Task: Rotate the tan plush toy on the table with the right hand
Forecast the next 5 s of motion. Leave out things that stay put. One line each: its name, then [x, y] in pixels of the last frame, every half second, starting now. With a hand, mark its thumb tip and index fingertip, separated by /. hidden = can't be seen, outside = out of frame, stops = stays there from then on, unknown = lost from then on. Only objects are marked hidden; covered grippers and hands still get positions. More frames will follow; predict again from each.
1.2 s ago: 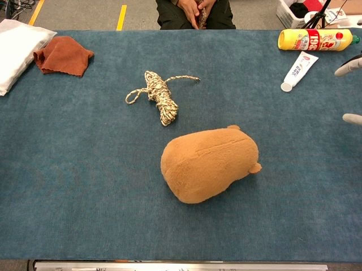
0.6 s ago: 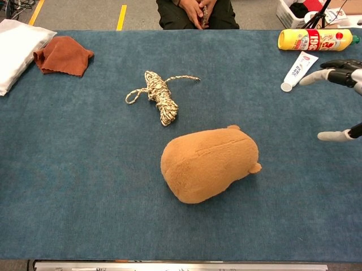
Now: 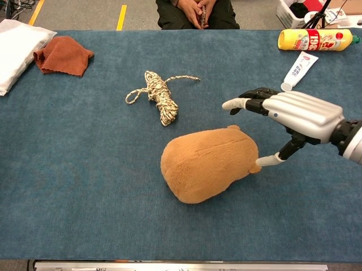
tan plush toy: [208, 163] [208, 163] [208, 163] [209, 142] [207, 140] [205, 141] [205, 140] [204, 139] stops
white five-fingered robot hand: [256, 162]/[223, 107] [241, 172]/[206, 121] [237, 175]/[205, 130] [233, 151]/[214, 112] [237, 150]/[213, 102] [242, 151]/[216, 99] [242, 148]/[221, 103] [241, 145]/[221, 103] [246, 148]/[221, 93] [240, 144]/[220, 102] [239, 141]/[219, 101]
human hand on the right: [198, 6]/[205, 24] [198, 6]/[204, 24] [198, 7]/[204, 24] [198, 7]/[204, 24] [198, 7]/[204, 24] [195, 6]/[198, 21] [193, 5]/[191, 18] [192, 4]/[191, 17] [192, 4]/[191, 17] [195, 7]/[193, 18] [199, 11]/[200, 21]

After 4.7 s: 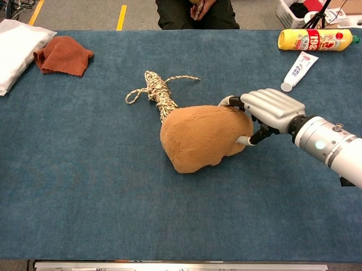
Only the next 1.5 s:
white five-fingered robot hand: [236, 141]/[218, 107] [241, 142]/[219, 97] [268, 128]/[249, 71] [304, 107]/[295, 42]
human hand on the right: [197, 10]/[195, 19] [200, 11]/[203, 22] [200, 12]/[207, 24] [200, 12]/[206, 24]

